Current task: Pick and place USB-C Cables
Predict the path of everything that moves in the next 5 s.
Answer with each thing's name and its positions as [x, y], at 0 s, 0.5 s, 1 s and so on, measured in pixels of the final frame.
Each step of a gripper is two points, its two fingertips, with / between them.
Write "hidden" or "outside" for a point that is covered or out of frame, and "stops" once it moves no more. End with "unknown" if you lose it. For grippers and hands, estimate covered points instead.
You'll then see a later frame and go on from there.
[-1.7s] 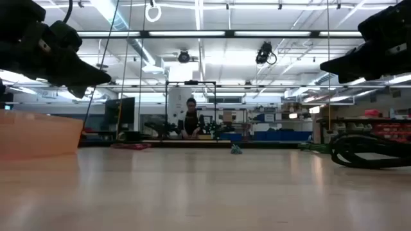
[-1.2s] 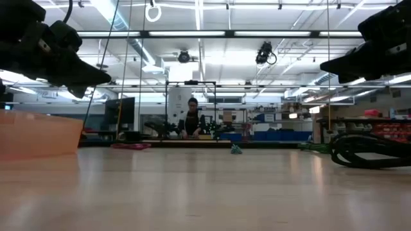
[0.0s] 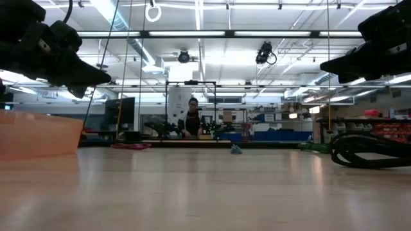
robot's left gripper: [110, 81]/[109, 80] [110, 81]/[109, 80] [111, 74]/[111, 72] [114, 21]/[113, 19] outside outside outside outside [53, 1]/outside outside outside
robot's right gripper: [320, 69]/[320, 69] [319, 33]/[318, 33] outside [328, 0]/[327, 2] outside outside outside outside/[278, 1] [299, 10]/[294, 21] outside/[311, 9] outside

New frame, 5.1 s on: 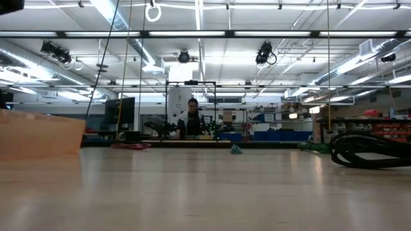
black cable bundle with red tie: hidden hidden hidden hidden [14, 10] [39, 14] [50, 17] [27, 51] [22, 84] [17, 98] [19, 102]
robot's left gripper: outside outside outside outside outside [25, 35]/[23, 34] [69, 3]/[70, 1] [28, 52]/[31, 52] [19, 86]/[23, 86] [12, 100]/[17, 101] [17, 110]/[23, 110]

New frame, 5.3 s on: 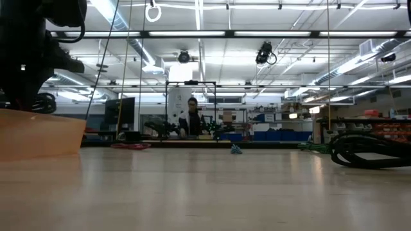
robot's left gripper: [17, 110]/[23, 110] [17, 110]/[23, 110] [17, 110]/[23, 110] [19, 109]/[32, 111] [22, 110]/[39, 111] [118, 62]/[127, 57] outside [176, 1]/outside outside [177, 5]/outside [175, 2]/outside
robot's right gripper: outside outside outside outside outside outside [314, 18]/[313, 23] [277, 75]/[283, 77] [297, 112]/[300, 109] [305, 125]/[310, 124] [310, 136]/[319, 135]

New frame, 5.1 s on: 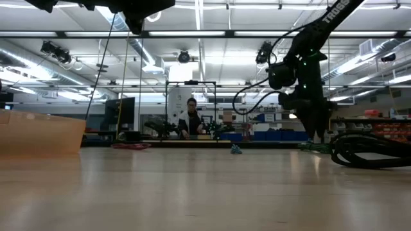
green cable bundle: [318, 148] [318, 148] [318, 148] [313, 147] [294, 128] [260, 69] [234, 24] [215, 27] [196, 29] [185, 32] [181, 34]
robot's left gripper: [174, 0]/outside [174, 0]/outside [174, 2]/outside [173, 6]/outside [173, 13]/outside [173, 22]/[174, 11] [180, 9]/outside [189, 15]/outside [196, 23]/outside [196, 24]/[197, 1] [196, 19]/[196, 16]
robot's right gripper: [312, 140]/[321, 138] [309, 143]/[319, 142] [319, 151]/[328, 150] [320, 153]/[323, 152] [306, 142]/[306, 142] [251, 58]/[251, 59] [221, 20]/[221, 21] [197, 24]/[197, 25] [179, 20]/[179, 21] [179, 26]/[179, 28] [179, 29]/[179, 31]

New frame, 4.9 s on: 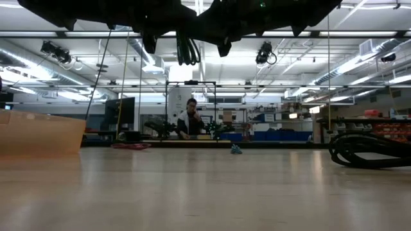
green cable bundle: [186, 33] [159, 36] [132, 39] [70, 57] [33, 75] [37, 92] [39, 96] hidden hidden hidden hidden
robot's left gripper: [196, 19]/[196, 17] [193, 13]/[193, 11] [155, 36]/[155, 34] [87, 66]/[87, 64] [37, 95]/[39, 94] [40, 110]/[42, 109] [46, 115]/[51, 114] [43, 115]/[50, 113] [104, 79]/[105, 77] [159, 1]/outside outside
robot's right gripper: [179, 30]/[179, 31] [178, 25]/[179, 33] [196, 60]/[203, 66] [215, 73]/[220, 75] [218, 78]/[223, 80] [217, 77]/[222, 79] [218, 75]/[222, 78] [218, 76]/[222, 79] [219, 71]/[223, 75] [242, 73]/[245, 82] [257, 75]/[258, 90]

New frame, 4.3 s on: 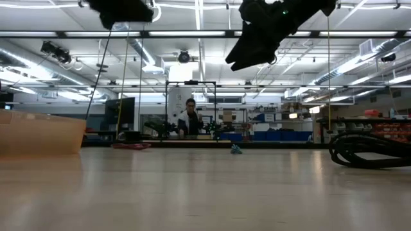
thick black coiled cable: [375, 151] [375, 151] [375, 151] [375, 151] [375, 151] [375, 151] [375, 151] [380, 151] [378, 149] [342, 121] [262, 47]
robot's left gripper: [154, 16]/[155, 9] outside outside outside outside outside outside outside outside outside outside
robot's right gripper: [227, 63]/[232, 70] [250, 73]/[250, 87] [311, 93]/[308, 106] [403, 88]/[386, 103] outside/[409, 134] outside/[410, 135] outside outside outside [354, 140]/[352, 139] [219, 9]/[220, 13]

